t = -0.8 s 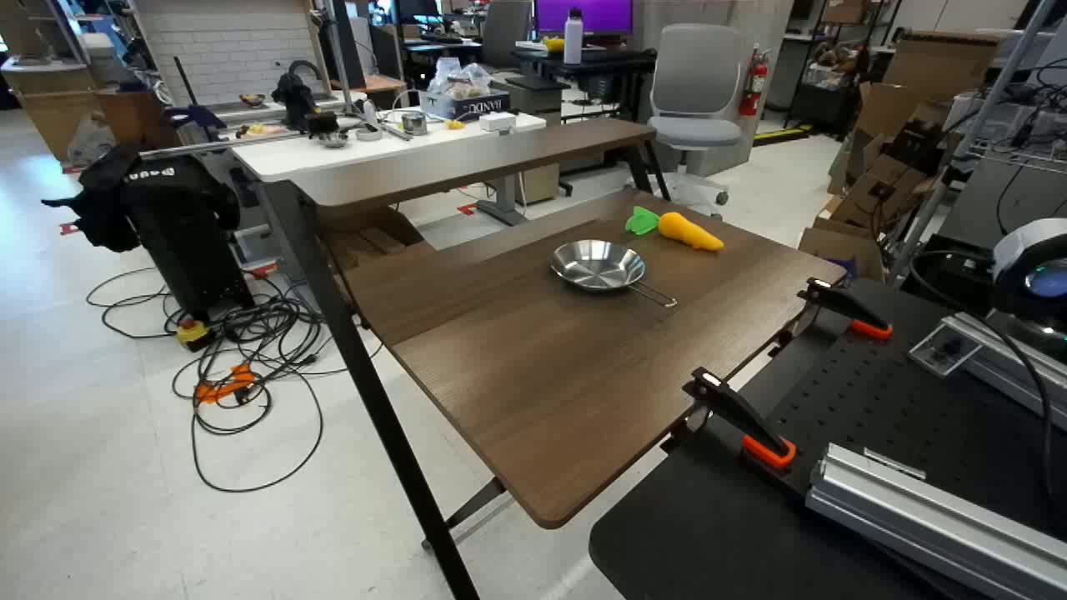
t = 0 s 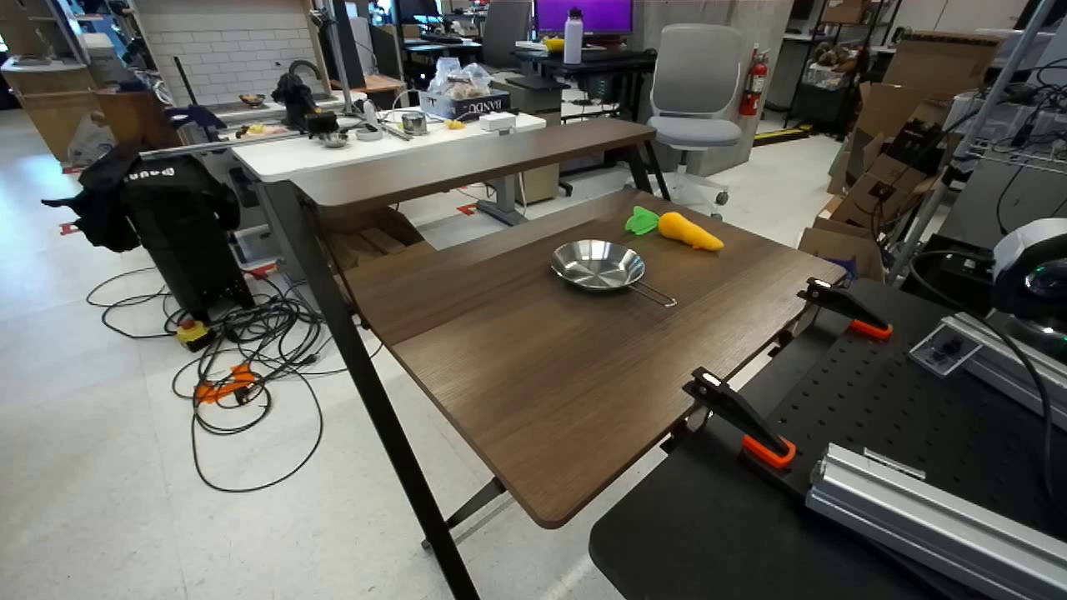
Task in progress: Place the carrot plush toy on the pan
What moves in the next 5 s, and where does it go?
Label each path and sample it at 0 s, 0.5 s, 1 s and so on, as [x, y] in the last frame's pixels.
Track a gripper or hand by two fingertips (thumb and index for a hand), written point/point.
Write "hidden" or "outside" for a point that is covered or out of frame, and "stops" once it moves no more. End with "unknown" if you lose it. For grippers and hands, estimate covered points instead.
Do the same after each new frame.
orange carrot plush toy: [675, 228] [675, 228] [675, 228] [675, 228] [675, 228] [675, 228] [675, 229] [675, 229] [675, 230] [655, 218] [632, 204]
human hand holding controller: outside outside outside outside outside [938, 131]/[911, 132] [924, 144]/[898, 146] [933, 142]/[907, 146] [942, 139]/[916, 145] [973, 118]/[941, 126] [1007, 95]/[968, 105]
gripper: outside [905, 9]/[863, 12] [856, 88]/[815, 101] [802, 144]/[765, 161] [763, 162]/[728, 179] [732, 181]/[699, 200] [709, 203]/[678, 221] [697, 219]/[671, 236] [688, 234]/[678, 240] [674, 226]/[670, 228] [642, 209]/[638, 211]

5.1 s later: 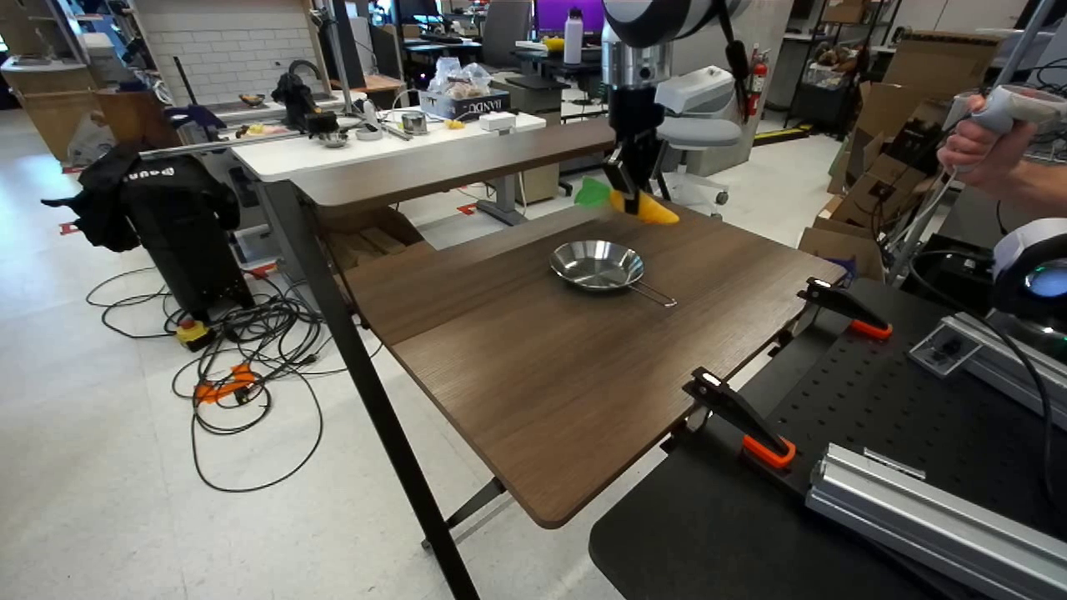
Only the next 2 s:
orange carrot plush toy: [629, 202] [606, 218] [597, 257] stops
human hand holding controller: [1012, 92]/[972, 102] [998, 108]/[959, 116] [1005, 107]/[969, 113] [1043, 73]/[1026, 71] [1065, 53]/[1060, 45]
gripper: [637, 209]/[634, 212] [615, 223]/[611, 226] [619, 229]/[605, 241] [631, 214]/[602, 237] [646, 180]/[617, 202]

